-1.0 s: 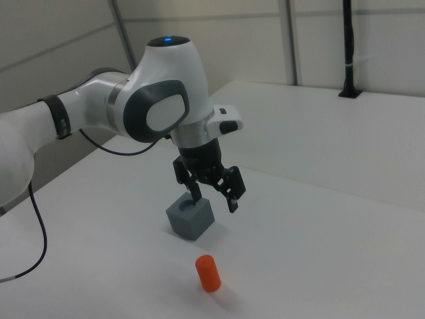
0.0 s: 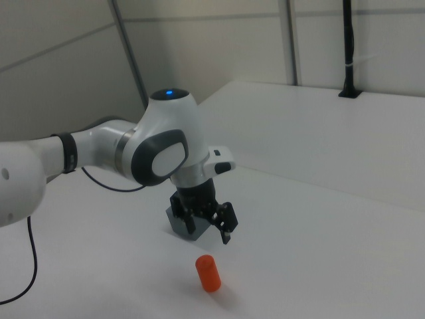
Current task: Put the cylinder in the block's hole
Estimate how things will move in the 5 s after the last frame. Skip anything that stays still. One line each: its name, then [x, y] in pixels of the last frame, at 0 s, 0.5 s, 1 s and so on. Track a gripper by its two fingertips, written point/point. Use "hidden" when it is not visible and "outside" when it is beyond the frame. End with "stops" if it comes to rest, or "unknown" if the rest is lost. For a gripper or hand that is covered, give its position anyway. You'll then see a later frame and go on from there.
orange cylinder: [208, 273] [208, 273] [208, 273] [211, 270] [214, 266] [217, 263] [219, 263] [215, 250] [201, 220] [189, 196] [184, 196]
gripper: [226, 241]/[194, 232] [219, 260]/[187, 253] [220, 275]/[191, 272] [213, 272]/[203, 271] [212, 261]/[200, 260] [221, 257]/[193, 255] [230, 257]/[203, 256] [227, 258]/[209, 258] [210, 215]/[193, 212] [192, 194]/[177, 191] [186, 193]/[172, 191]

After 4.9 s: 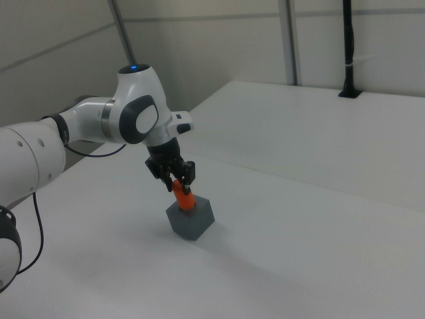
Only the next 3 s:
gripper: [187, 193]/[173, 190] [187, 196]/[173, 194] [191, 197]/[172, 193] [196, 175]/[169, 171] [219, 198]/[190, 192] [226, 201]/[196, 195] [227, 205]/[197, 199]

